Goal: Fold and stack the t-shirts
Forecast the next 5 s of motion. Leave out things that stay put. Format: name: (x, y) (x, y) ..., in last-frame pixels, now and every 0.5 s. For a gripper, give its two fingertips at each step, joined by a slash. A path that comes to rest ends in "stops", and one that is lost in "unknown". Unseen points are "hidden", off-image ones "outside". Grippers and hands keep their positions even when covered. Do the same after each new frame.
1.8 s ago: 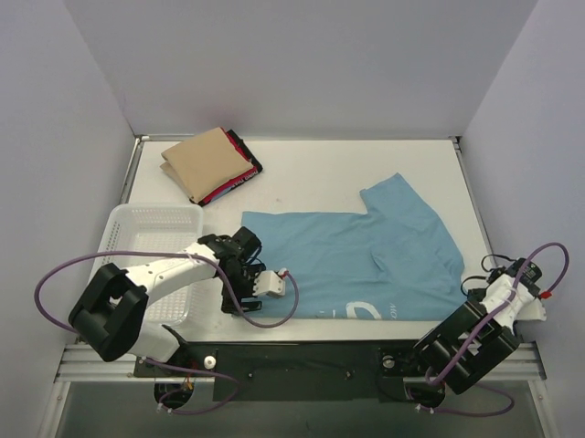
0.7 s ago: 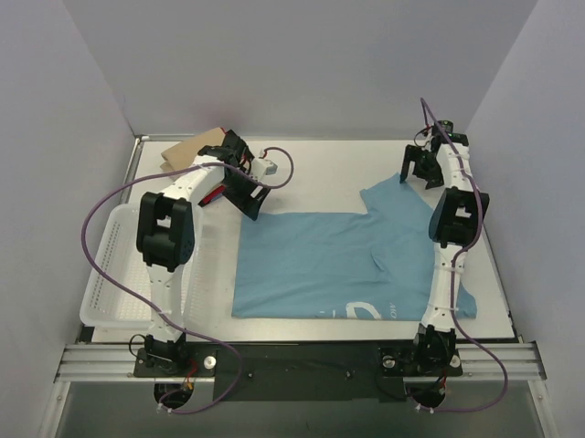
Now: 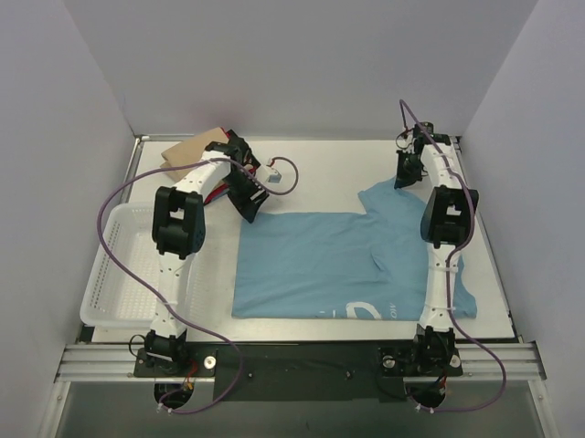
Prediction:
blue printed t-shirt: (356, 260) (354, 265) (348, 276) (348, 280) (347, 283) stops
robot's left gripper: (245, 212)/(253, 222) (246, 223)/(246, 223) (241, 230)/(241, 230) (236, 230)/(236, 230) (234, 248)/(234, 248) (231, 255)/(229, 268) (319, 213)/(320, 230) (380, 274)/(389, 295) (385, 277)/(392, 287) (389, 278)/(389, 278) (382, 273)/(382, 273)
robot's right gripper: (394, 188)/(396, 188) (404, 211)/(406, 212) (427, 261)/(429, 263) (436, 259)/(438, 261) (436, 275)/(438, 277) (433, 286)/(435, 288) (430, 285)/(432, 287) (427, 281)/(429, 283) (427, 281)/(429, 283) stops

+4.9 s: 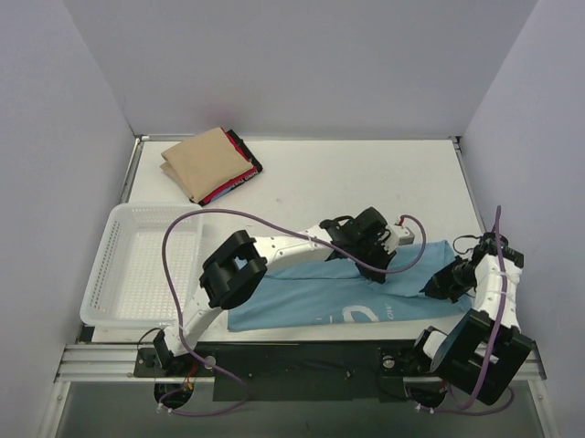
blue printed t-shirt: (346, 286) (346, 286) (346, 286) (346, 286) (346, 286) (346, 286) (346, 286) (342, 282) (335, 258) (334, 255) (336, 252)
robot's left gripper: (383, 281)/(383, 281) (382, 260)/(382, 260) (378, 254)/(378, 254) (377, 235)/(386, 252) (388, 265)/(388, 265) (378, 267)/(380, 270) (368, 216)/(375, 230) (238, 222)/(246, 236) (231, 269)/(228, 290) (243, 279)/(236, 299) (243, 283)/(236, 304)
robot's right gripper: (421, 291)/(423, 293) (431, 268)/(433, 270) (428, 263)/(430, 265) (438, 255)/(447, 264) (427, 273)/(428, 275) (434, 284)/(435, 286) (456, 232)/(469, 250) (435, 240)/(437, 242) (368, 165)/(372, 171) (420, 146)/(431, 162) (411, 194)/(416, 202)

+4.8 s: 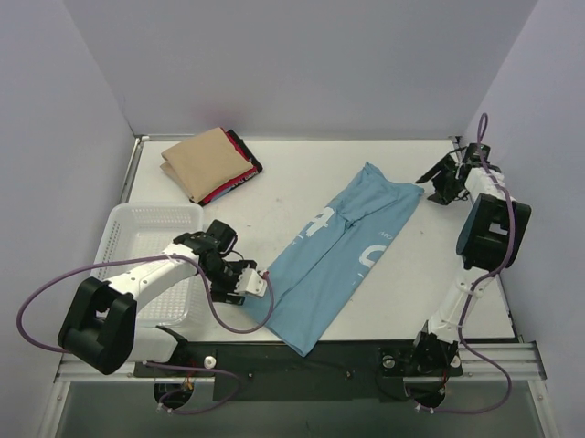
blue printed t-shirt: (334, 255) (340, 246) (346, 242) (346, 242) (347, 241) (350, 237) (354, 228) (356, 218) stops
robot's left gripper: (243, 283)/(236, 304) (245, 283)/(237, 304) (271, 273)/(258, 295) (287, 292)/(270, 309) (282, 305)/(282, 305) (283, 307)/(283, 307) (311, 244)/(311, 244) (325, 208)/(325, 208) (327, 202)/(327, 202) (318, 172)/(323, 186) (306, 229)/(301, 245)
robot's right gripper: (417, 183)/(428, 197) (404, 175)/(405, 176) (413, 160)/(431, 177) (354, 285)/(366, 260) (358, 345)/(352, 316) (348, 330)/(347, 327) (362, 279)/(363, 277) (376, 232)/(378, 230) (381, 233)/(383, 232) (399, 209)/(410, 208) (365, 268)/(373, 253)

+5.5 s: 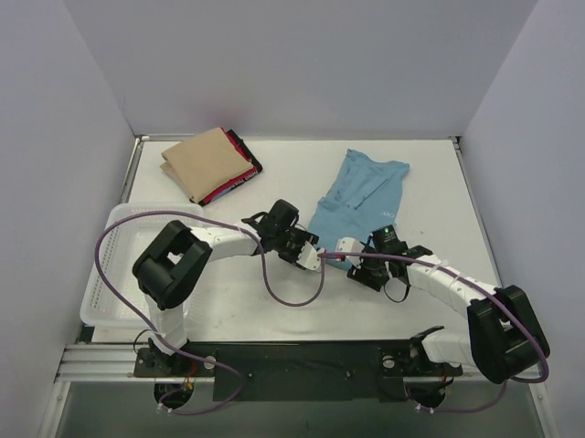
blue printed t-shirt: (356, 216) (360, 219) (342, 256) (333, 278) (338, 270) (344, 260) (344, 253) (345, 250) (345, 250) (348, 241) (348, 242)
robot's left gripper: (311, 244)/(305, 257) (306, 252)/(306, 252) (282, 278)/(282, 278) (297, 246)/(297, 246) (320, 218)/(320, 218) (325, 213)/(325, 213) (326, 209)/(326, 209) (317, 190)/(321, 196) (331, 209)/(331, 209) (322, 201)/(323, 202) (325, 219)/(326, 219)
robot's right gripper: (365, 281)/(370, 267) (369, 278)/(370, 275) (362, 308)/(362, 305) (371, 287)/(372, 284) (383, 258)/(385, 256) (386, 245)/(388, 243) (385, 237)/(388, 236) (393, 209)/(397, 208) (383, 239)/(385, 240) (387, 223)/(389, 224) (361, 241)/(363, 241)

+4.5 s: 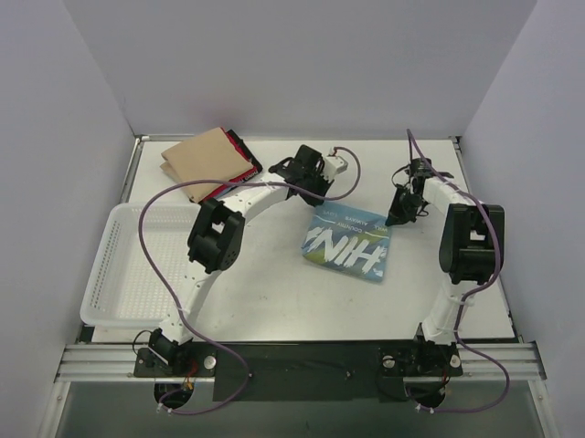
blue printed t-shirt: (348, 241) (348, 242) (346, 244) (349, 244) (349, 240) (321, 235) (309, 234) (309, 238) (290, 226) (259, 197) (243, 175)
robot's left gripper: (322, 202)/(323, 202) (325, 217)/(326, 218) (310, 257)/(311, 258) (299, 242)/(305, 248) (304, 227)/(323, 228) (259, 206)/(279, 209) (282, 198)/(298, 208) (305, 217)/(307, 220) (283, 211)/(283, 211) (253, 172)/(253, 172) (241, 148)/(241, 148)
robot's right gripper: (387, 223)/(389, 224) (361, 239)/(363, 239) (367, 272)/(369, 273) (379, 258)/(389, 263) (381, 240)/(389, 244) (341, 212)/(344, 213) (349, 209)/(376, 218) (375, 216)/(406, 223) (385, 217)/(416, 224) (388, 218)/(420, 225) (390, 220)/(422, 226)

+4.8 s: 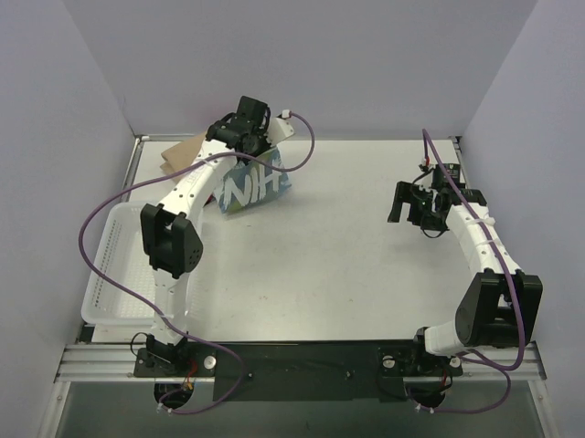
blue printed t-shirt: (250, 180) (229, 166) (214, 162) (208, 162) (204, 160) stops
robot's left gripper: (246, 152)/(246, 152) (222, 135)/(222, 135) (200, 132)/(200, 132) (199, 130)/(199, 130) (177, 115)/(193, 134) (228, 130)/(234, 137) (244, 157)/(248, 163) (234, 152)/(248, 169) (194, 177)/(205, 192) (192, 180)/(200, 191) (193, 184)/(193, 184)
robot's right gripper: (389, 220)/(421, 227) (390, 220)/(423, 226) (391, 221)/(424, 226) (391, 221)/(424, 226) (391, 222)/(424, 227) (389, 221)/(421, 227) (388, 227)/(420, 232) (340, 190)/(368, 194) (279, 122)/(290, 141) (250, 152)/(253, 166) (261, 124)/(265, 140)

